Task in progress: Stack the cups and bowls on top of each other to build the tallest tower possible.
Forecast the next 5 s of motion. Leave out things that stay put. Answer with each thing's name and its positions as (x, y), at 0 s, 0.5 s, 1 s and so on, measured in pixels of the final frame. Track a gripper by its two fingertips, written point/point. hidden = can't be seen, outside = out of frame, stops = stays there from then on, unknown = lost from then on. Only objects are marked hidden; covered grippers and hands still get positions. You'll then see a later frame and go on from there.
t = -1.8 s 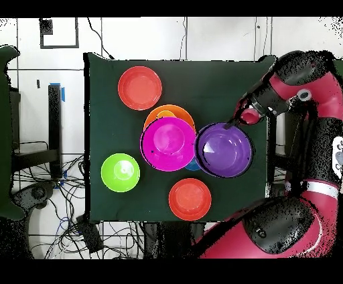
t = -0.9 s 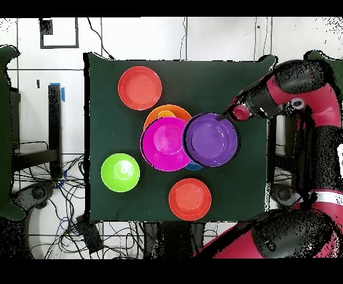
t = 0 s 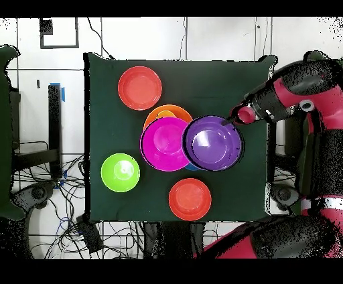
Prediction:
purple bowl: (212, 143) (207, 141) (204, 137) (202, 134) (199, 134) (195, 133) (191, 132) (187, 132) (182, 131) (179, 131) (176, 130)
gripper: (224, 123)/(224, 123) (219, 122)/(219, 122) (217, 118)/(217, 118) (217, 115)/(217, 115) (214, 115)/(214, 115) (209, 114)/(209, 114) (205, 114)/(205, 114) (203, 114)/(203, 114) (199, 114)/(199, 114) (195, 113)/(195, 113) (194, 113)/(194, 113)

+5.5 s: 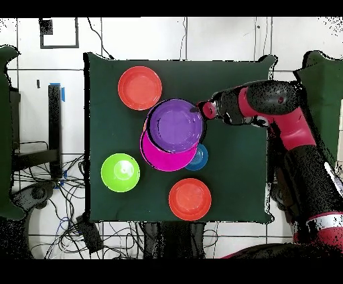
purple bowl: (175, 126) (172, 121) (171, 117) (171, 118) (170, 119) (170, 120) (170, 121) (173, 124) (178, 127) (185, 130) (187, 136)
gripper: (193, 109)/(193, 109) (192, 105)/(192, 105) (191, 102)/(191, 102) (190, 103)/(190, 103) (190, 103)/(190, 103) (190, 103)/(190, 103) (189, 105)/(189, 105) (190, 107)/(190, 107) (197, 111)/(197, 111) (203, 113)/(203, 113) (204, 121)/(204, 121)

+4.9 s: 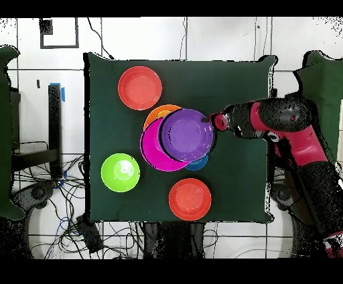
purple bowl: (187, 135) (187, 142) (187, 141) (182, 141) (179, 143) (177, 145) (176, 143) (175, 142) (174, 140) (172, 137) (171, 137)
gripper: (205, 119)/(205, 119) (204, 126)/(204, 126) (205, 125)/(205, 125) (200, 124)/(200, 124) (196, 127)/(196, 127) (193, 129)/(193, 129) (194, 127)/(194, 127) (193, 125)/(193, 125) (191, 124)/(191, 124) (190, 121)/(190, 121) (188, 121)/(188, 121)

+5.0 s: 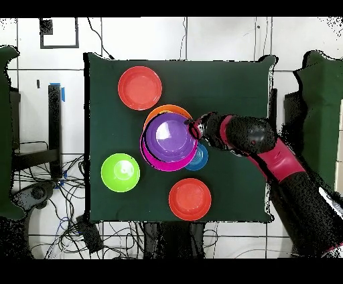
purple bowl: (171, 137) (170, 137) (167, 138) (162, 139) (161, 137) (162, 133) (163, 139) stops
magenta bowl: (168, 144) (168, 144) (168, 144) (167, 142) (166, 140) (162, 137) (162, 140) stops
gripper: (188, 121)/(188, 121) (187, 122)/(187, 122) (185, 122)/(185, 122) (176, 122)/(176, 122) (176, 119)/(176, 119) (177, 111)/(179, 110) (176, 109)/(185, 104) (175, 110)/(184, 105) (179, 106)/(188, 100) (173, 97)/(183, 89) (154, 106)/(164, 99)

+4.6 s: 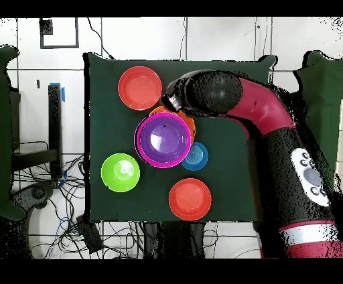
gripper: (170, 98)/(180, 90) (151, 107)/(161, 100) (149, 109)/(159, 102) (154, 109)/(164, 103) (160, 102)/(170, 96) (161, 96)/(171, 90) (157, 98)/(167, 92) (161, 98)/(171, 92) (166, 98)/(176, 93) (168, 92)/(179, 86) (167, 89)/(178, 84)

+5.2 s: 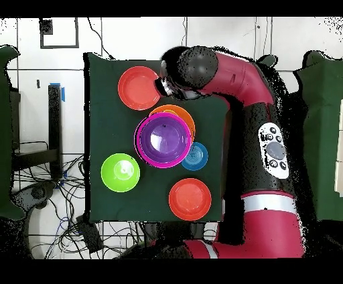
gripper: (166, 88)/(177, 83) (162, 85)/(174, 80) (162, 71)/(174, 66) (168, 64)/(179, 60) (166, 74)/(176, 71) (160, 75)/(170, 72) (157, 75)/(167, 72) (154, 80)/(164, 76) (152, 87)/(162, 84) (153, 89)/(162, 85) (156, 83)/(165, 79)

